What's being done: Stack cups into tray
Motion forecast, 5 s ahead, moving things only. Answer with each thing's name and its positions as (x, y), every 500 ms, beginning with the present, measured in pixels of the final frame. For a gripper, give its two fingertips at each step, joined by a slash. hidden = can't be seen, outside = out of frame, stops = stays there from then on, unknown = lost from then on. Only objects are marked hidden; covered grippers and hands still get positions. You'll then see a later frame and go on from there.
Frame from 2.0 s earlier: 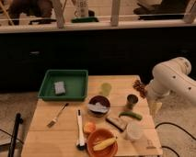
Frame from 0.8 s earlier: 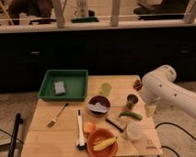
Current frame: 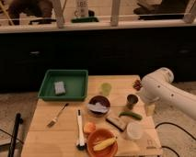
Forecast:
robot's right gripper: (148, 115)/(137, 96) (148, 115)/(137, 96) (148, 114)/(136, 96) (148, 114)/(136, 96) (144, 109)/(131, 93) (141, 107)/(127, 92) (141, 107)/(126, 94) (137, 105)/(131, 99) (134, 102)/(133, 101) (132, 98)/(131, 97) (130, 94)/(128, 92)

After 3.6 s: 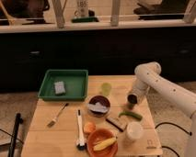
small metal cup: (132, 101) (132, 101) (131, 101) (131, 100) (130, 100) (130, 99) (129, 99) stops
robot's right gripper: (137, 104)/(132, 100) (134, 101)/(133, 101) (132, 97)/(131, 96) (131, 94)/(127, 91) (134, 98)/(125, 90) (137, 99)/(124, 89) (133, 94)/(127, 90) (134, 99)/(127, 93) (134, 94)/(122, 85) (135, 91)/(116, 80) (138, 94)/(120, 83)

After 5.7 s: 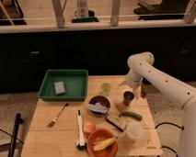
small metal cup: (128, 98) (127, 97) (126, 96) (125, 95) (124, 94) (123, 93) (122, 92) (121, 91) (118, 89) (114, 85) (111, 81)
robot's right gripper: (136, 100)/(120, 88) (136, 103)/(120, 91) (133, 101)/(124, 95) (128, 96)/(127, 95) (123, 91)/(121, 90) (124, 93)/(120, 90) (123, 92)/(120, 90) (121, 91)/(118, 89) (117, 88)/(116, 88) (113, 84)/(112, 83) (109, 81)/(108, 80)

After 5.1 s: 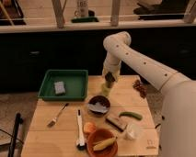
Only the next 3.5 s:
small metal cup: (110, 80) (109, 81) (108, 81) (107, 82) (106, 85) (106, 88) stops
robot's right gripper: (109, 80)/(108, 80) (108, 80)/(107, 79) (110, 82)/(103, 80) (116, 84)/(98, 79) (115, 84)/(96, 79) (115, 84)/(96, 79) (115, 87)/(97, 82) (115, 89)/(98, 83)

